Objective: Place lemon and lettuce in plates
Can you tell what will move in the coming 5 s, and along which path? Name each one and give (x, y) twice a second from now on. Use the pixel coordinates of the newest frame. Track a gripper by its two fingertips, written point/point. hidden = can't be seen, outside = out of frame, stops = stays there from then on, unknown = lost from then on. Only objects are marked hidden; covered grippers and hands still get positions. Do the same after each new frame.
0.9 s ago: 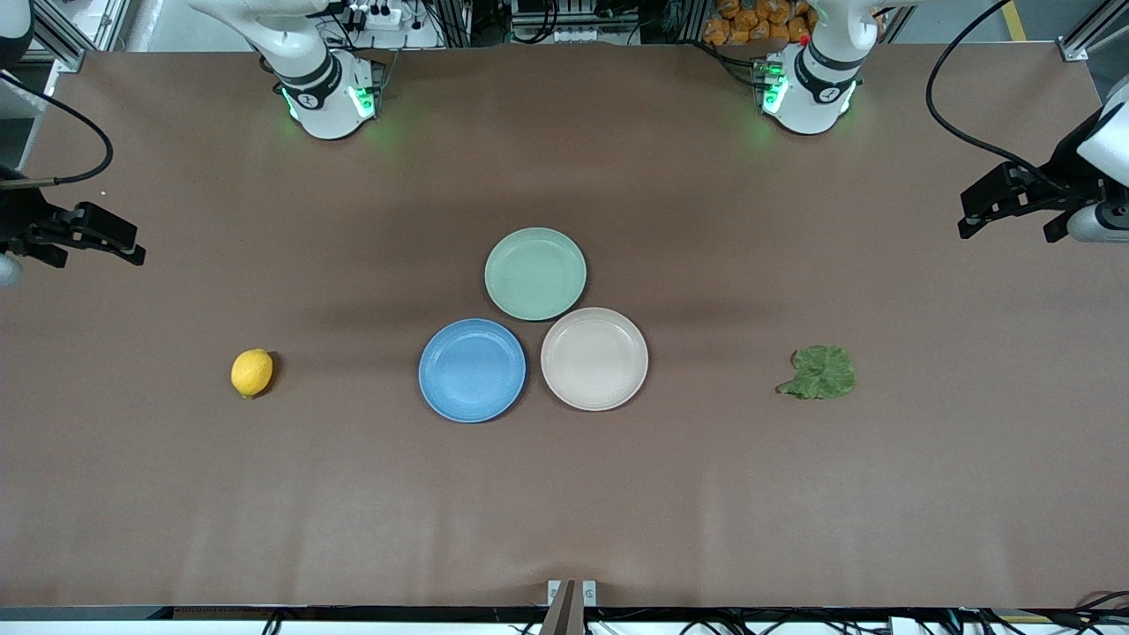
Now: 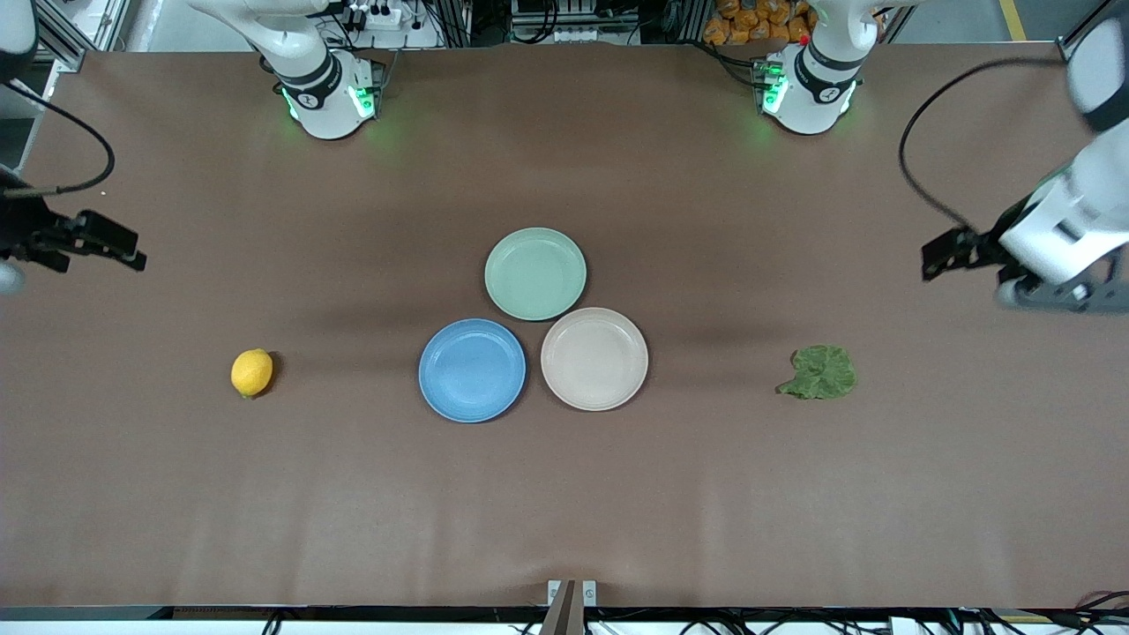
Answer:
yellow lemon: (252, 372) (252, 372) (252, 372) (254, 372) (260, 372) (266, 372) (343, 370) (420, 368) (469, 367) (471, 372) (473, 376)
green lettuce leaf: (819, 372) (819, 372) (819, 372) (818, 374) (813, 381) (808, 388) (731, 371) (655, 354) (607, 360) stops
robot's left gripper: (927, 276)/(996, 280) (856, 322)/(911, 327) (825, 347)/(874, 352) (806, 365)/(850, 370) (812, 373)/(829, 376) (820, 382)/(821, 382) (752, 350)/(753, 351) (629, 318)/(630, 318) (607, 338)/(627, 335) (636, 340)/(692, 332) (776, 291)/(846, 279)
robot's right gripper: (70, 268)/(140, 267) (117, 352)/(173, 356) (182, 383)/(230, 387) (214, 382)/(259, 385) (232, 378)/(266, 380) (252, 380)/(282, 381) (374, 379)/(404, 385) (435, 377)/(464, 383) (454, 373)/(482, 378) (438, 382)/(481, 391) (318, 398)/(371, 400)

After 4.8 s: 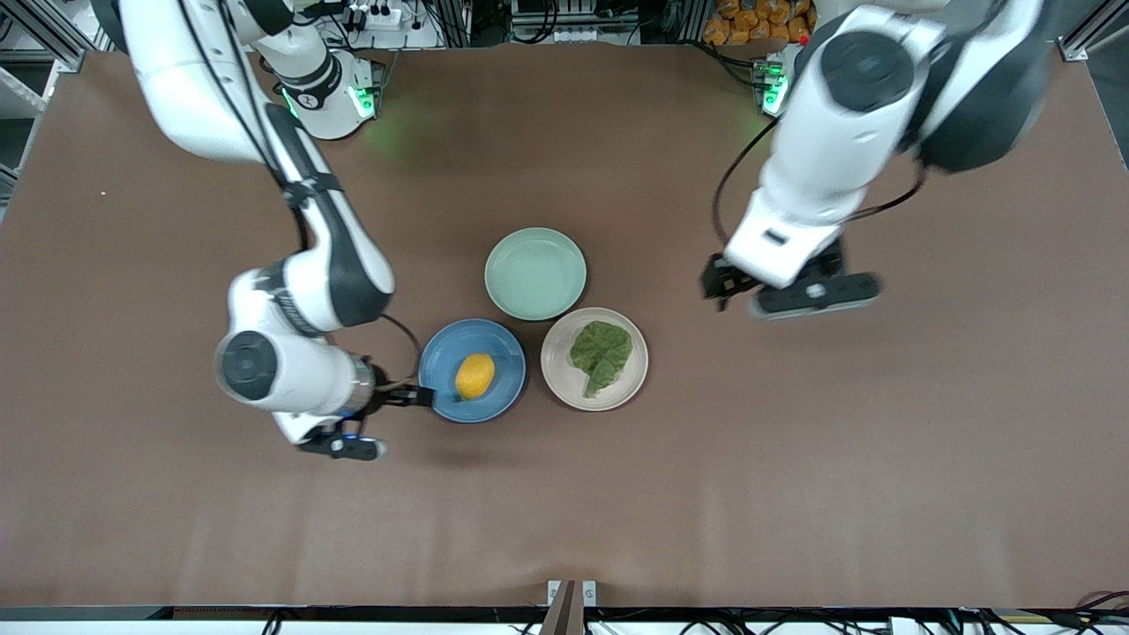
robot's left gripper: (715, 308)/(781, 299) (842, 274)/(916, 264) (905, 240)/(984, 233) (910, 241)/(989, 234) (901, 236)/(978, 230) (903, 230)/(979, 224) (914, 229)/(992, 228) (922, 228)/(997, 231) (926, 229)/(1002, 231) stops
robot's right gripper: (384, 393)/(432, 399) (189, 373)/(249, 371) (78, 276)/(151, 270) (64, 261)/(138, 255) (84, 267)/(156, 261) (113, 262)/(183, 257) (122, 257)/(191, 251) stops

